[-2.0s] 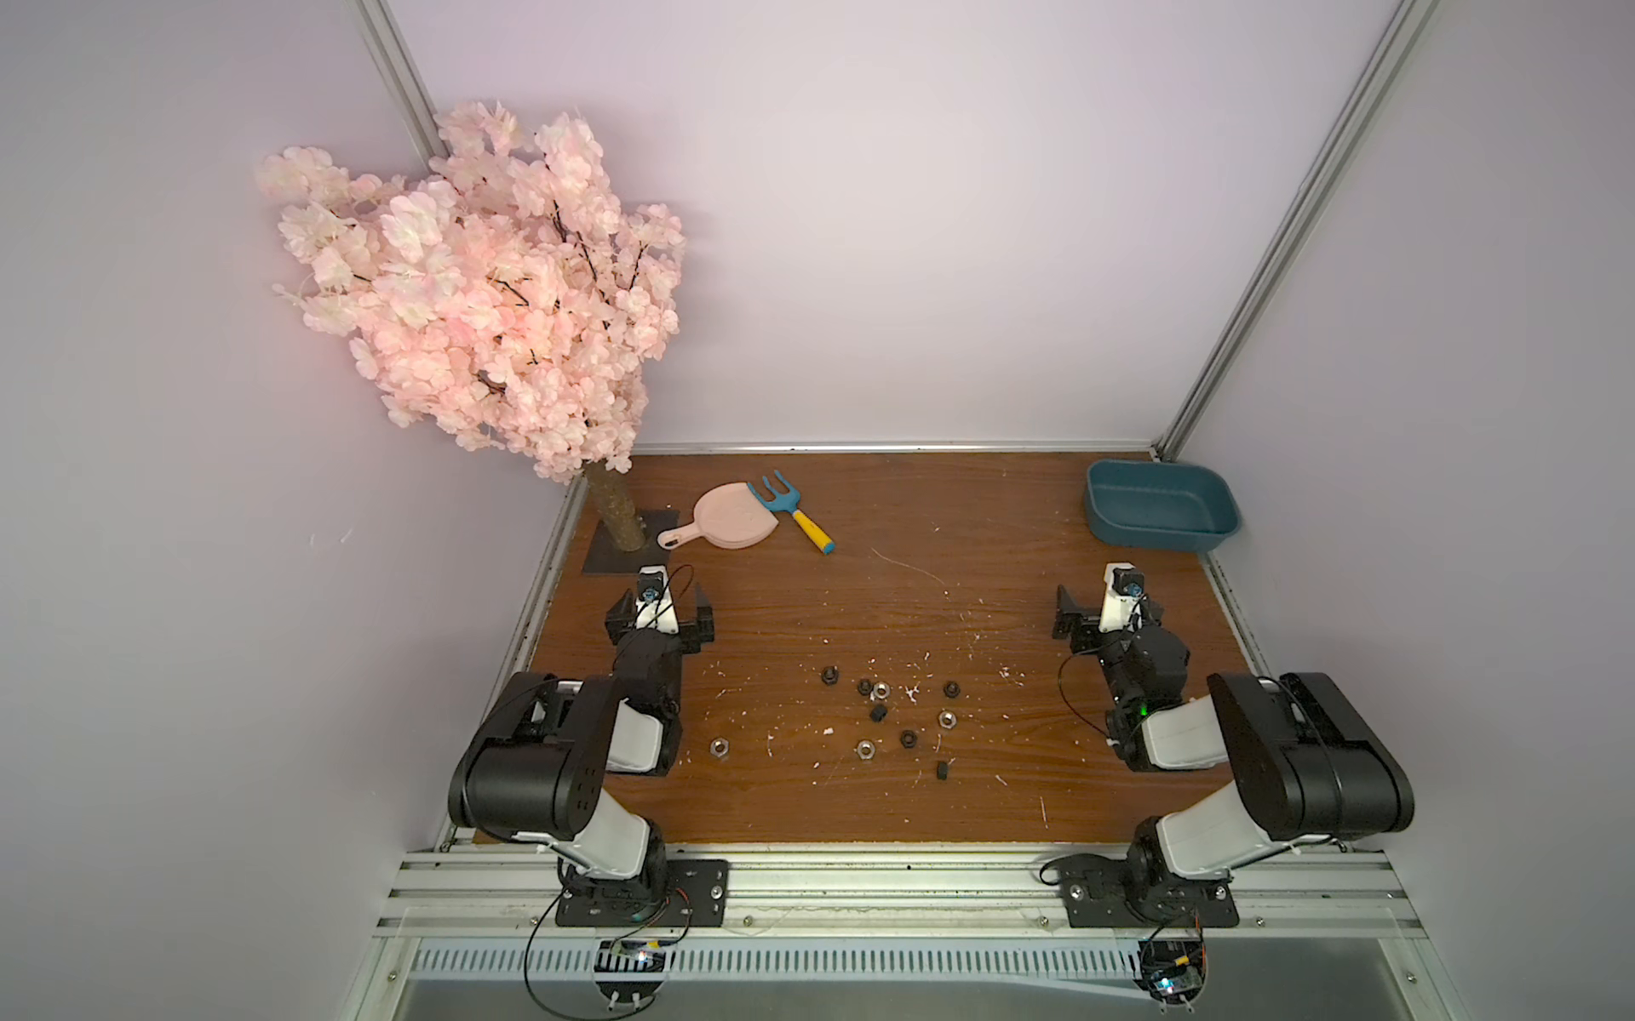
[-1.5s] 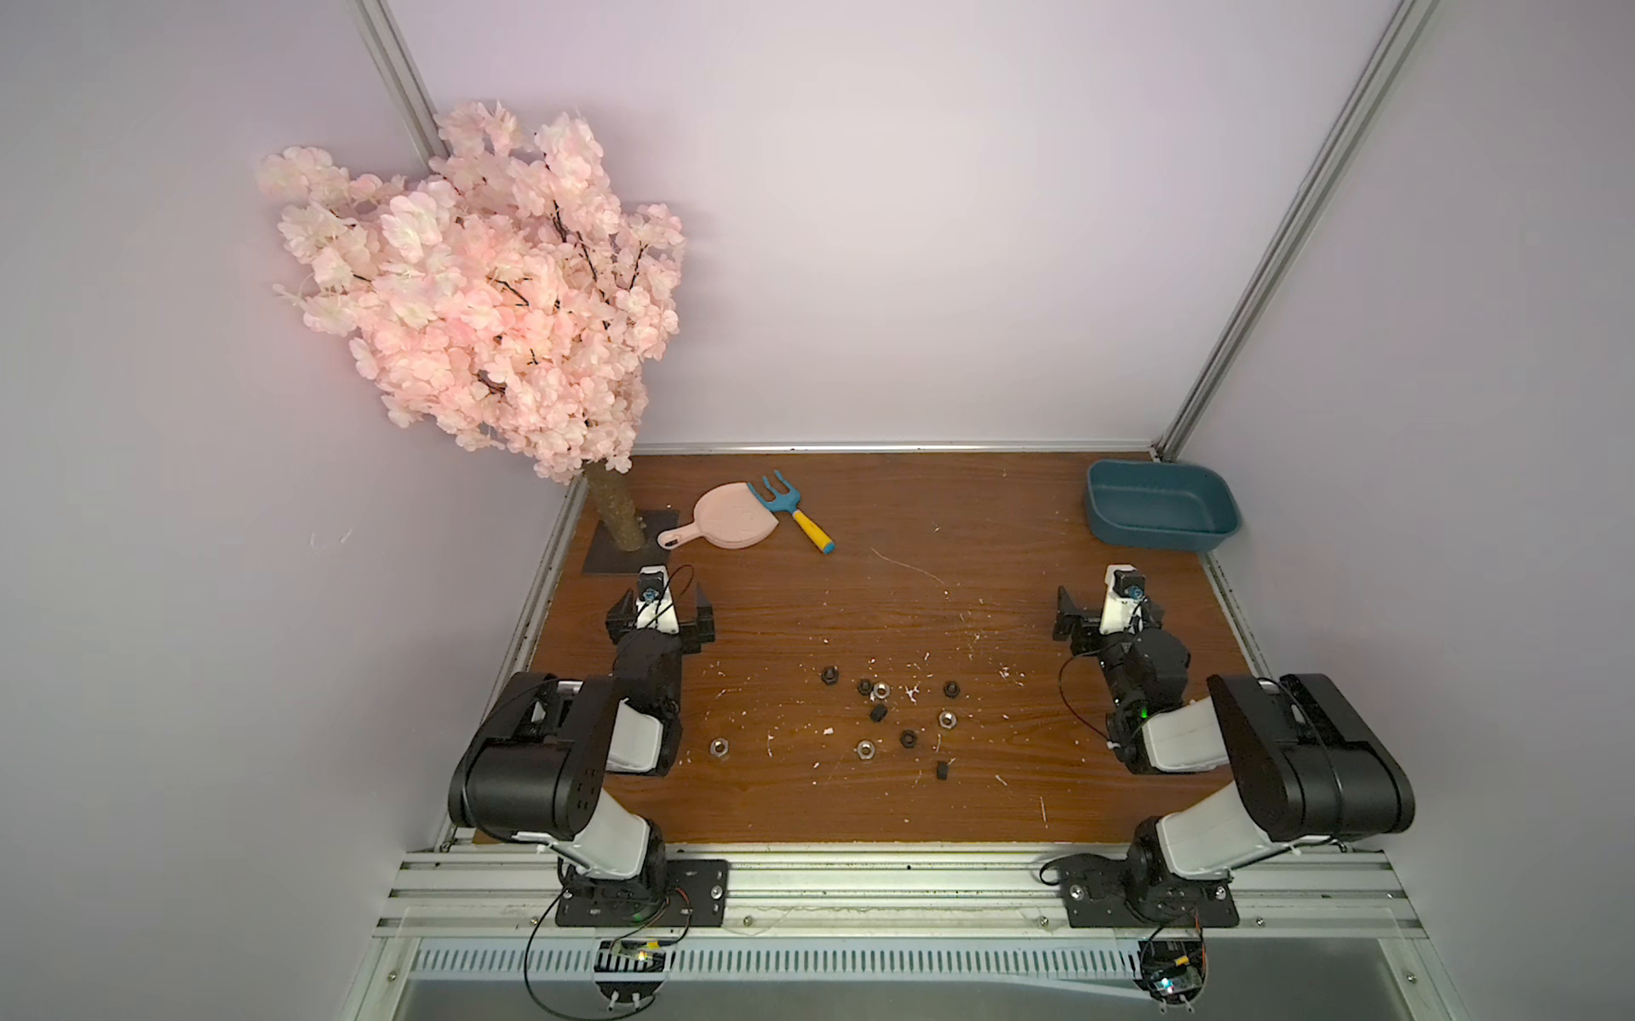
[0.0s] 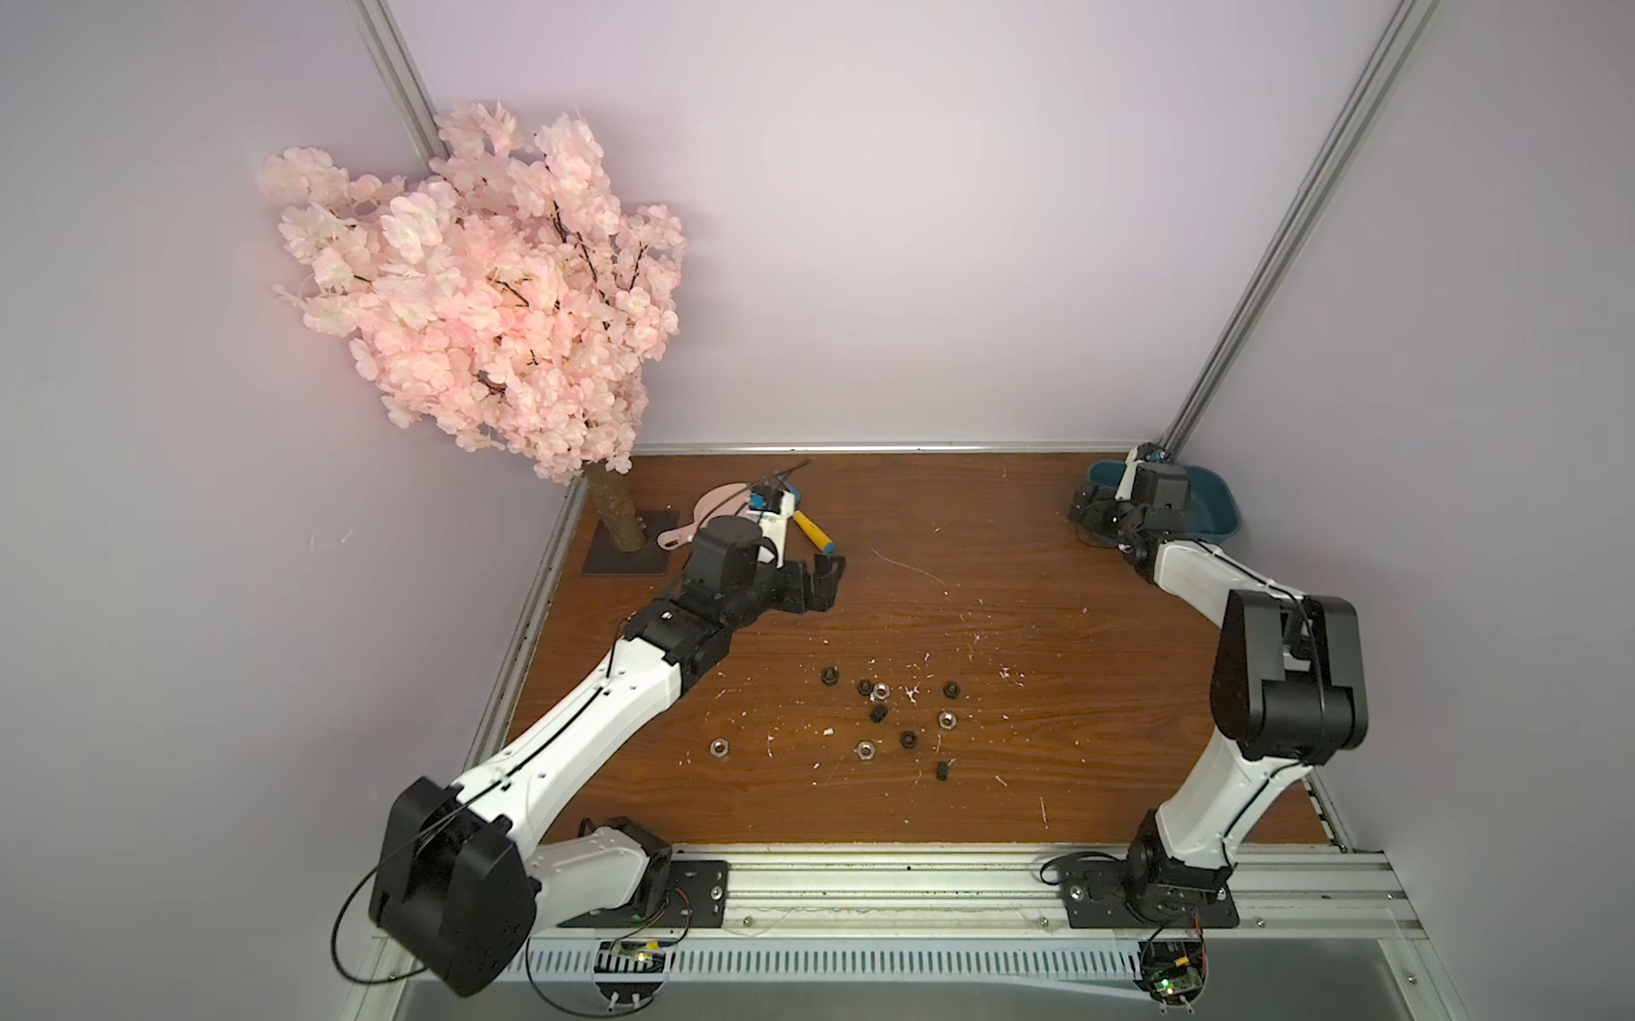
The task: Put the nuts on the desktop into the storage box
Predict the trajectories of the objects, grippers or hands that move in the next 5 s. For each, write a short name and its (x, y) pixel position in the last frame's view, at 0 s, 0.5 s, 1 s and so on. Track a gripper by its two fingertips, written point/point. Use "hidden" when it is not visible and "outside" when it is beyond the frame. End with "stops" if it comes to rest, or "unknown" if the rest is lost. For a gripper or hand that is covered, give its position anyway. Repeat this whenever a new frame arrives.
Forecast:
teal storage box: (1160, 503) (1150, 500) (1103, 512) (994, 548) (920, 573) stops
left gripper: (838, 556)/(830, 602) (854, 585)/(842, 626) (859, 597)/(845, 638) (834, 586)/(825, 629) (806, 581)/(802, 624) (818, 613)/(813, 654) (842, 653)/(834, 683) (880, 693)/(866, 720) (887, 704)/(872, 728) (884, 704)/(871, 723) (904, 684)/(897, 697)
right gripper: (1076, 503)/(1101, 518) (1063, 501)/(1082, 509) (1015, 517)/(1031, 519) (910, 562)/(925, 564) (855, 596)/(870, 600) (894, 646)/(916, 671) (906, 698)/(924, 730) (950, 697)/(959, 727) (964, 688)/(973, 720) (961, 683)/(975, 718) (948, 682)/(971, 717)

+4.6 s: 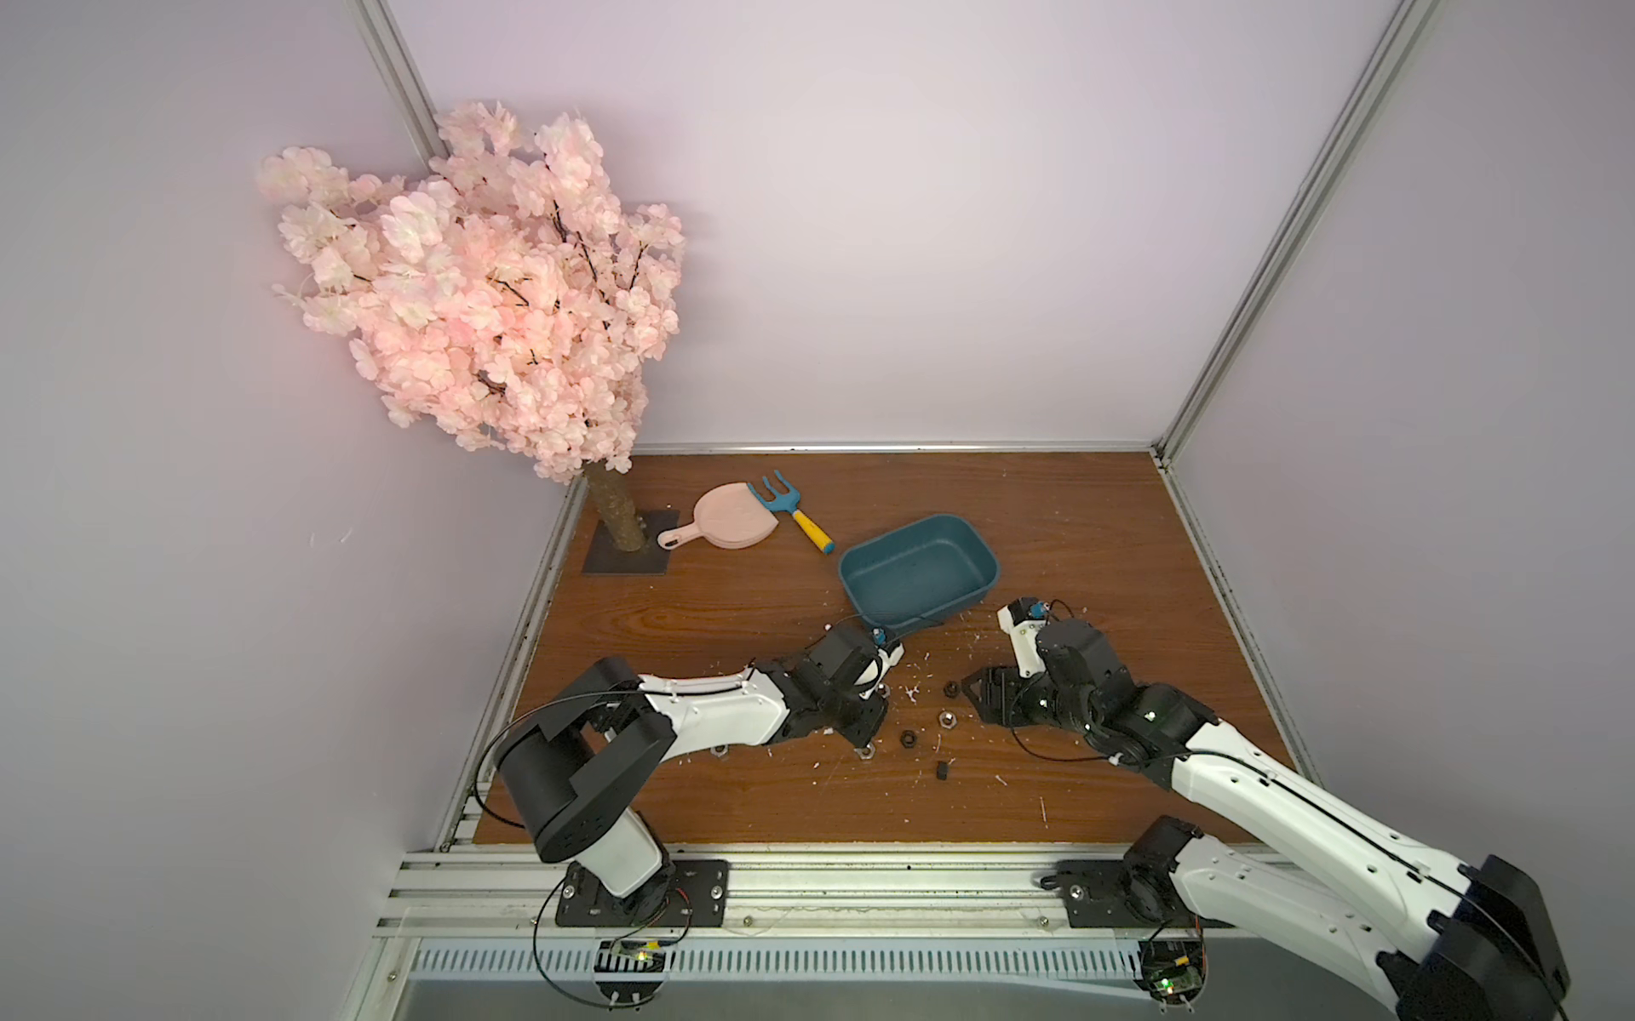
left gripper: (884, 704)/(871, 722) (906, 686)/(899, 698) (915, 693)/(910, 706) (912, 688)/(909, 703) (909, 680)/(908, 698) (896, 657)/(892, 680) (854, 623)/(844, 657) (841, 635)/(833, 671) (819, 634)/(810, 675) (776, 662)/(776, 705) (750, 706)/(753, 741)
right gripper: (961, 682)/(976, 717) (944, 682)/(959, 721) (928, 683)/(913, 734) (921, 682)/(915, 722) (916, 683)/(916, 709) (922, 660)/(928, 673) (922, 577)/(930, 590) (934, 550)/(942, 563) (930, 543)/(940, 557) (928, 539)/(940, 564) (900, 537)/(921, 577)

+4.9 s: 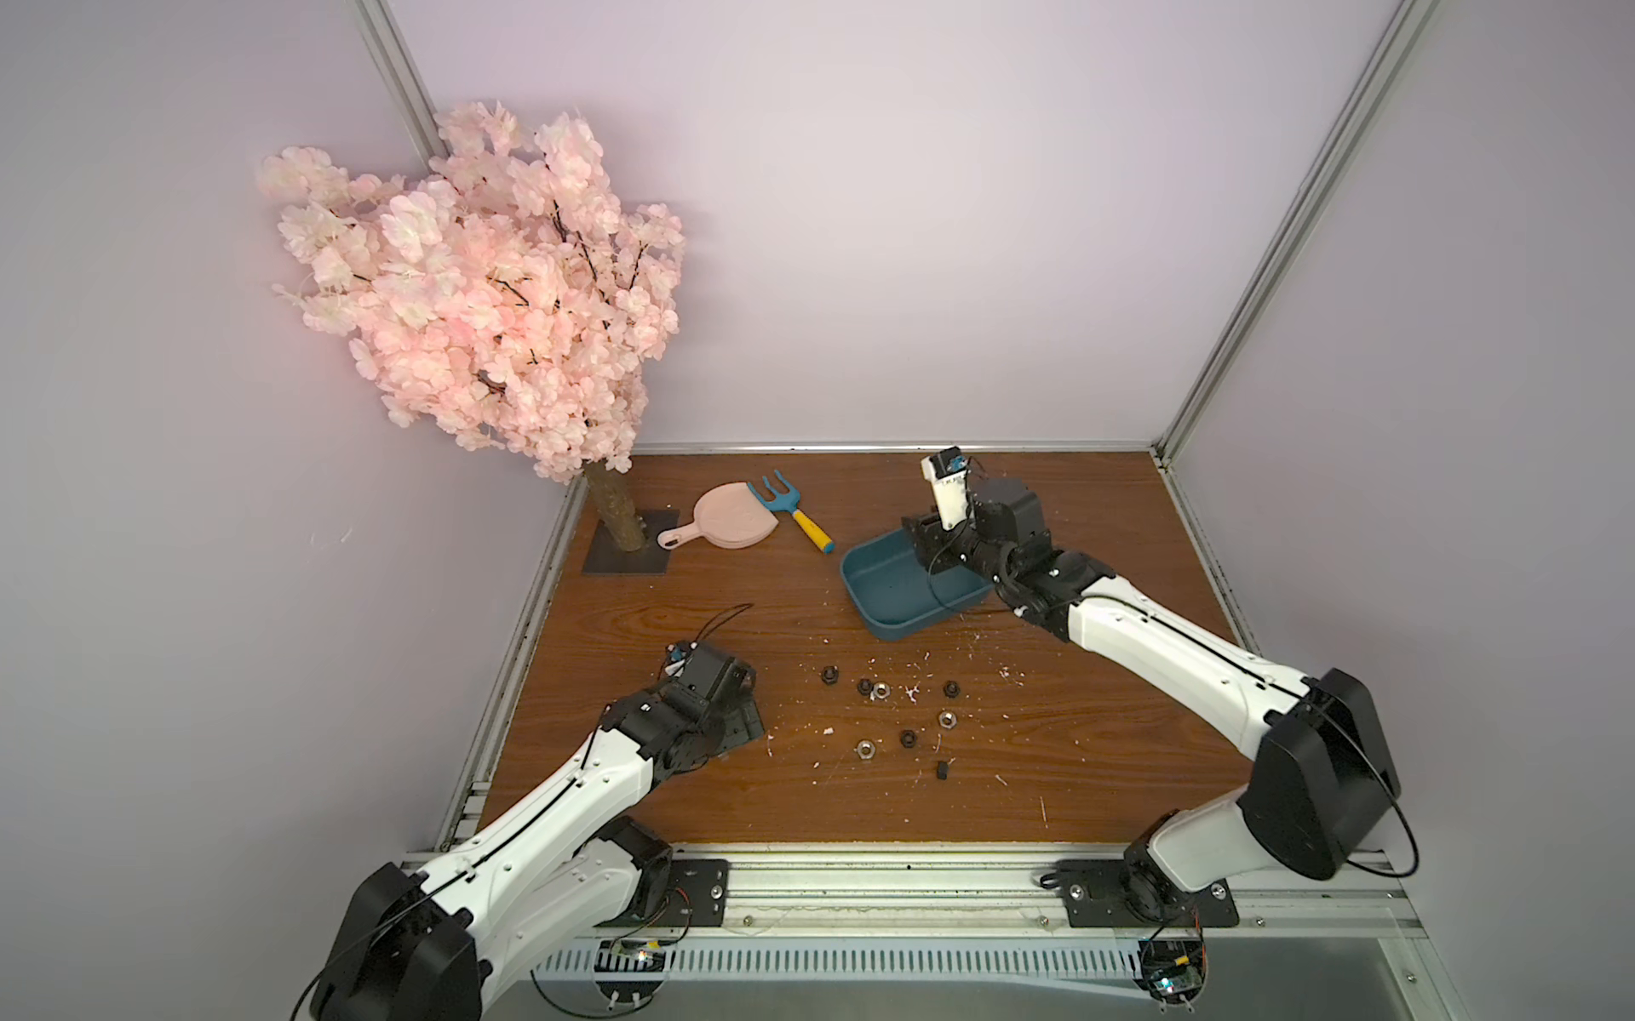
left gripper: (754, 702)/(759, 738) (733, 722)/(731, 756) (728, 727)/(723, 758) (738, 727)/(732, 753) (749, 727)/(742, 748) (760, 730)/(753, 745) (759, 735)/(751, 750) (766, 730)/(758, 746) (826, 697)/(820, 711) (886, 679)/(883, 691) (907, 688)/(904, 700)
right gripper: (904, 523)/(922, 562) (881, 595)/(915, 638) (876, 595)/(912, 638) (879, 592)/(914, 636) (882, 589)/(916, 634) (886, 583)/(919, 631) (894, 580)/(924, 628) (896, 577)/(927, 626) (906, 632)/(912, 692) (915, 675)/(905, 740) (919, 672)/(913, 730)

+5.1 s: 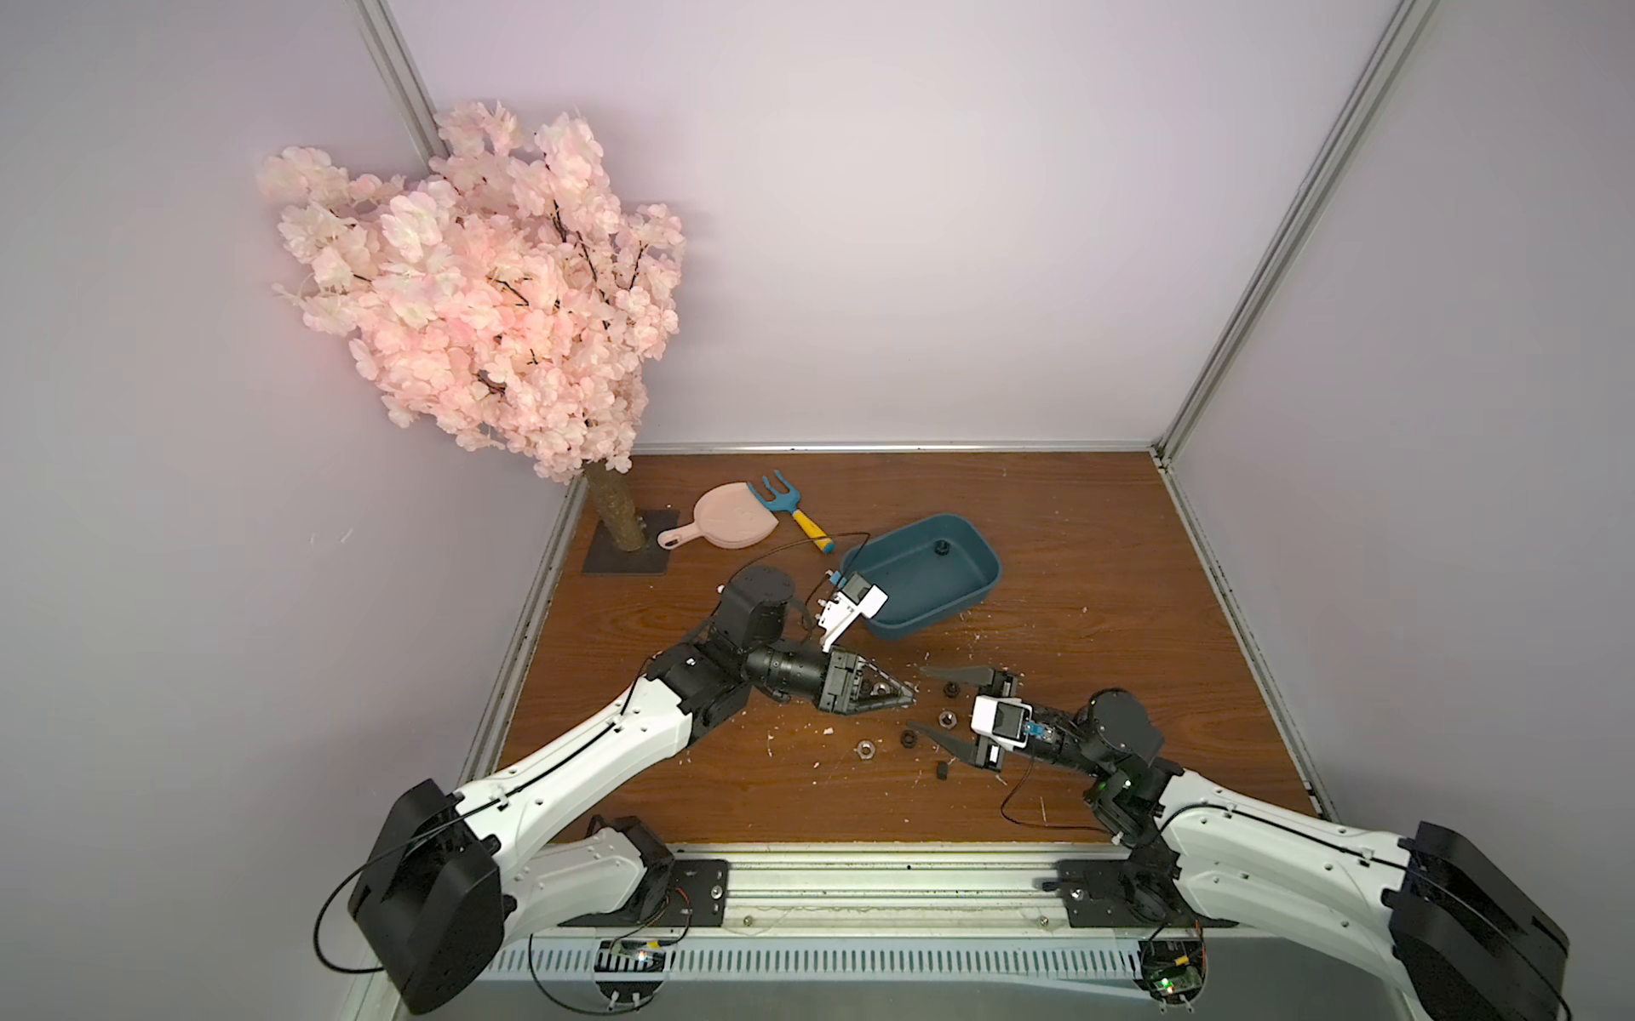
silver nut: (907, 694) (912, 697) (915, 694) hidden hidden hidden hidden hidden hidden (955, 556) (955, 556)
left gripper: (910, 689)/(907, 702) (915, 692)/(912, 702) (913, 684)/(910, 695) (880, 644)/(873, 658) (846, 647)/(841, 672) (831, 659)/(826, 694) (833, 660)/(828, 694) (836, 656)/(831, 692) (841, 655)/(833, 692) (845, 649)/(835, 682) (843, 664)/(830, 684)
right gripper: (920, 671)/(915, 727) (912, 671)/(907, 712) (906, 665)/(910, 689) (903, 579)/(910, 593) (913, 562)/(923, 571) (935, 561)/(948, 566) (937, 556)/(951, 562) (936, 555)/(958, 565) (944, 551)/(970, 573) (964, 561)/(990, 605) (971, 562)/(996, 613)

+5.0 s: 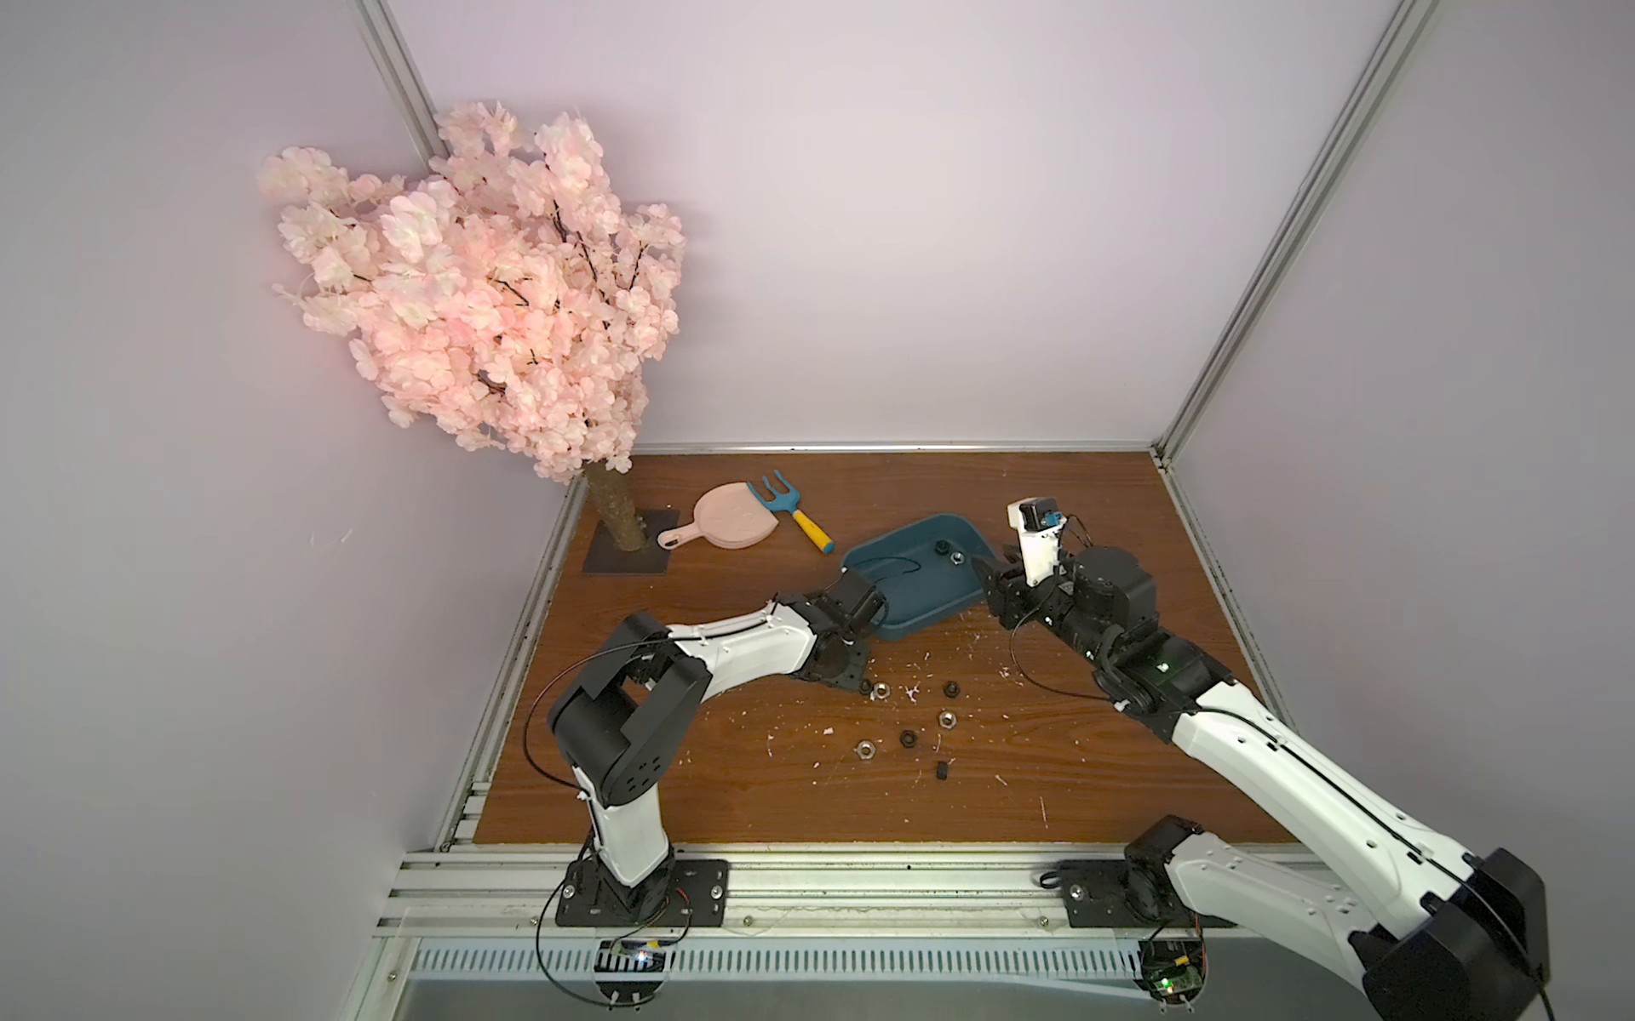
black nut: hidden hidden hidden hidden (917, 671) (925, 669) (925, 669) (913, 627) hidden hidden hidden
left gripper: (843, 664)/(830, 684) (836, 666)/(825, 684) (846, 664)/(836, 681) (872, 664)/(865, 679) (920, 664)/(917, 676) (927, 664)/(927, 674) (930, 664)/(927, 674) (916, 642)/(909, 659) (892, 638)/(884, 656) (856, 636)/(843, 674) (843, 646)/(830, 682)
right gripper: (971, 562)/(996, 613) (968, 562)/(996, 613) (964, 566)/(985, 620) (979, 599)/(942, 658) (930, 630)/(917, 707) (930, 648)/(917, 694) (925, 656)/(922, 679) (911, 619)/(912, 636) (910, 577)/(915, 590) (925, 569)/(932, 582) (948, 569)/(961, 574)

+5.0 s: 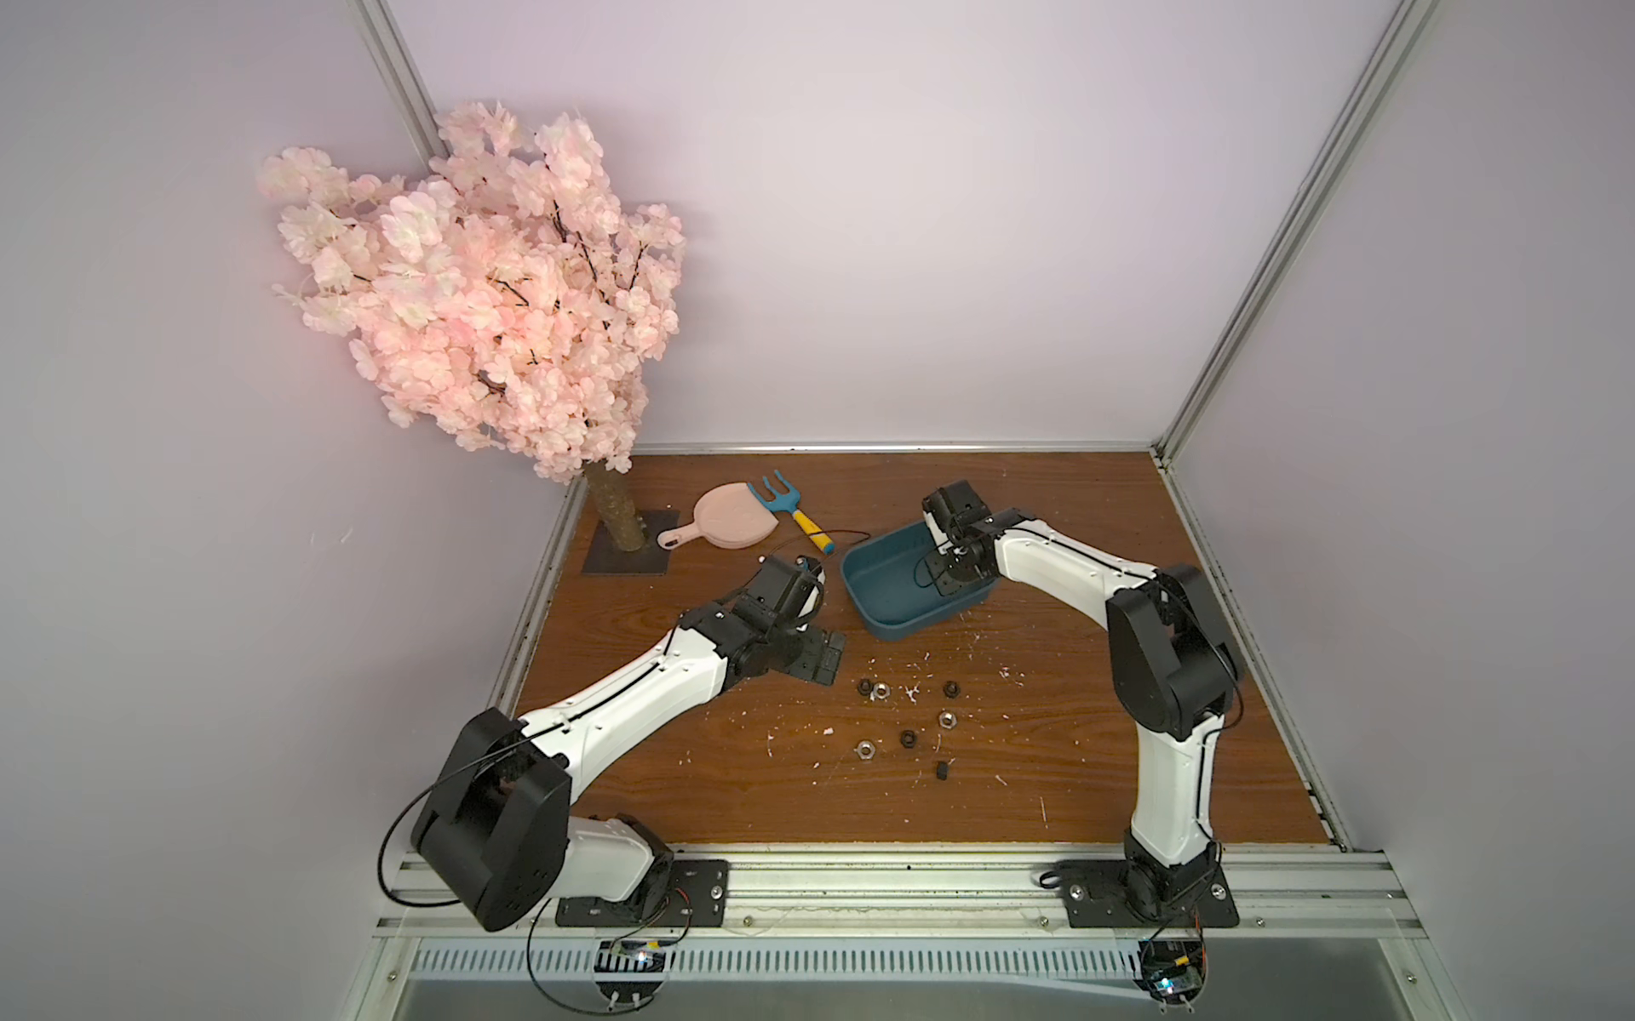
left gripper: (843, 646)/(830, 682) (843, 652)/(830, 686) (855, 651)/(840, 689) (879, 667)/(861, 701) (888, 682)/(870, 715) (890, 679)/(873, 710) (886, 680)/(871, 707) (883, 681)/(869, 703) (881, 682)/(869, 702) (881, 682)/(869, 702) (866, 659)/(856, 674)
right gripper: (948, 569)/(961, 574) (950, 573)/(967, 576) (948, 566)/(970, 579) (946, 560)/(969, 598) (949, 553)/(978, 604) (950, 551)/(981, 604) (950, 550)/(981, 604) (950, 549)/(981, 603) (950, 549)/(981, 602) (943, 559)/(976, 610) (938, 610)/(912, 664)

